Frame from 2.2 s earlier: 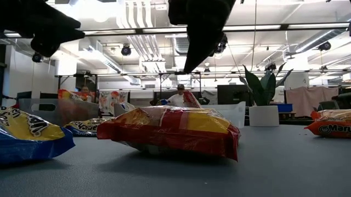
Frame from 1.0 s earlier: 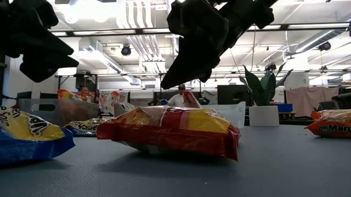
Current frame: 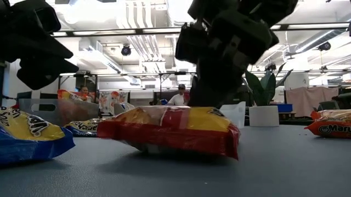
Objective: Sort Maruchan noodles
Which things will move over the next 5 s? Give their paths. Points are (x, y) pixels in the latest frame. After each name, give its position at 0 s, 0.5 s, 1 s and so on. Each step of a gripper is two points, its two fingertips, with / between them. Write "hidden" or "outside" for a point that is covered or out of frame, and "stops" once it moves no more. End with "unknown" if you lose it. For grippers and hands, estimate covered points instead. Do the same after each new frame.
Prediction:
red and yellow ramen packet: (170, 131) (156, 129) (155, 126) stops
robot's left gripper: (76, 68)/(71, 56) (80, 64)/(76, 53) (86, 56)/(83, 44) (94, 43)/(90, 31) (113, 56)/(111, 48) (134, 94)/(133, 92) (126, 114)/(125, 114) (124, 134)/(123, 135) (122, 139)/(122, 140) (124, 138)/(123, 139) (125, 137)/(124, 138)
robot's right gripper: (184, 119)/(184, 119) (168, 123)/(168, 123) (165, 102)/(165, 102) (187, 90)/(187, 90) (216, 112)/(216, 112) (229, 130)/(229, 130) (190, 110)/(190, 110) (185, 107)/(188, 111) (186, 105)/(201, 121) (182, 107)/(199, 132) (165, 103)/(179, 132)

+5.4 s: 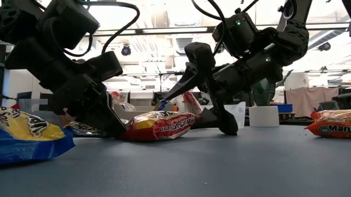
red and yellow ramen packet: (156, 126) (155, 124) (153, 122) (152, 120) (150, 121) (148, 121) (149, 118) (161, 105) (185, 81) (207, 66) (214, 89)
robot's left gripper: (125, 137)/(125, 138) (126, 137)/(125, 138) (126, 136)/(126, 137) (128, 130)/(127, 130) (128, 123)/(126, 122) (128, 79)/(123, 74) (126, 62)/(121, 56) (128, 54)/(125, 49) (128, 53)/(128, 50) (135, 35)/(135, 32) (141, 30)/(141, 30)
robot's right gripper: (165, 104)/(179, 132) (168, 111)/(176, 127) (169, 113)/(174, 123) (168, 107)/(172, 114) (168, 107)/(172, 114) (168, 105)/(172, 111) (169, 97)/(169, 98) (170, 75)/(170, 75) (186, 52)/(186, 52) (212, 41)/(212, 41) (213, 72)/(213, 72)

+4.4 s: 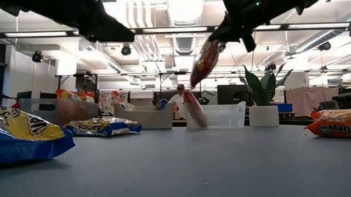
red and yellow ramen packet: (205, 61) (215, 86) (213, 102) (213, 109) stops
orange chicken ramen packet: (336, 124) (336, 124) (336, 124) (336, 124) (336, 124) (336, 124) (336, 124) (336, 124) (336, 124) (335, 125) (311, 126)
robot's left gripper: (134, 39)/(134, 36) (140, 28)/(140, 28) (142, 35)/(143, 36) (142, 39)/(143, 41) (143, 38)/(144, 40) (143, 37)/(145, 38) (145, 37)/(146, 33) (146, 33)/(145, 22) stops
robot's right gripper: (209, 40)/(209, 40) (215, 67)/(215, 67) (209, 89)/(209, 89) (206, 95)/(208, 95) (201, 89)/(206, 90) (200, 69)/(205, 70) (208, 30)/(210, 38) (256, 52)/(260, 63) (328, 105)/(335, 106) (336, 125)/(342, 123) (286, 112)/(286, 112)

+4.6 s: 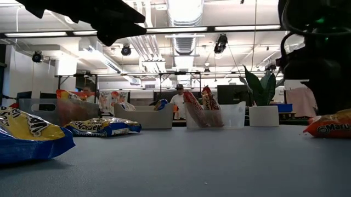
orange chicken ramen packet: (335, 125) (306, 126) (277, 127) (248, 128) (200, 129) (200, 129) (198, 128) (195, 127) (193, 127) stops
orange chicken ramen packet: (75, 107) (75, 107) (75, 107) (75, 107) (75, 107) (74, 107) (65, 112) (56, 117) stops
robot's left gripper: (145, 31)/(144, 21) (146, 30)/(145, 19) (146, 30)/(145, 19) (146, 30)/(145, 19) (144, 43)/(141, 31) (163, 87)/(160, 77) (195, 114)/(193, 108) (184, 116)/(188, 115) (161, 87)/(160, 85) (158, 96)/(155, 91) (159, 109)/(159, 109)
robot's right gripper: (330, 124)/(334, 123) (277, 104)/(277, 104) (339, 101)/(339, 101) (220, 60)/(220, 60) (224, 16)/(224, 17) (247, 99)/(247, 99) (232, 89)/(232, 89) (221, 80)/(221, 80) (231, 97)/(231, 97) (217, 98)/(218, 98) (220, 100)/(230, 114)

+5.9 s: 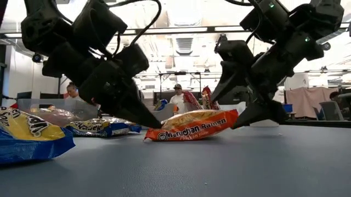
orange chicken ramen packet: (192, 126) (191, 124) (190, 123) (189, 122) (190, 122) (186, 111) (180, 81) (177, 65) (177, 64) (176, 62) (153, 57)
robot's left gripper: (158, 130)/(158, 130) (154, 135)/(154, 135) (155, 134)/(155, 134) (156, 133)/(156, 133) (157, 131)/(157, 131) (158, 75)/(158, 75) (146, 9)/(145, 6) (153, 47)/(150, 32) (169, 59)/(167, 46) (168, 53)/(168, 51) (160, 44)/(160, 41)
robot's right gripper: (210, 103)/(228, 127) (189, 105)/(205, 132) (185, 104)/(200, 130) (184, 103)/(199, 129) (188, 111)/(195, 122) (186, 104)/(191, 111) (185, 58)/(186, 64) (183, 51)/(183, 56) (182, 50)/(182, 55) (182, 47)/(183, 55) (191, 13)/(191, 31)

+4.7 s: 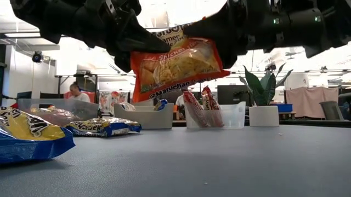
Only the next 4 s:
orange chicken ramen packet: (175, 61) (138, 55) (99, 54) (76, 75) (75, 89) (77, 99) stops
robot's left gripper: (168, 52)/(168, 49) (146, 43)/(146, 40) (93, 43)/(95, 43) (74, 70)/(76, 70) (72, 82)/(75, 82) (73, 90)/(77, 91) (75, 90)/(82, 91) (91, 72)/(99, 75) (90, 64)/(90, 64)
robot's right gripper: (183, 33)/(183, 45) outside/(198, 17) outside/(207, 7) outside/(206, 12) stops

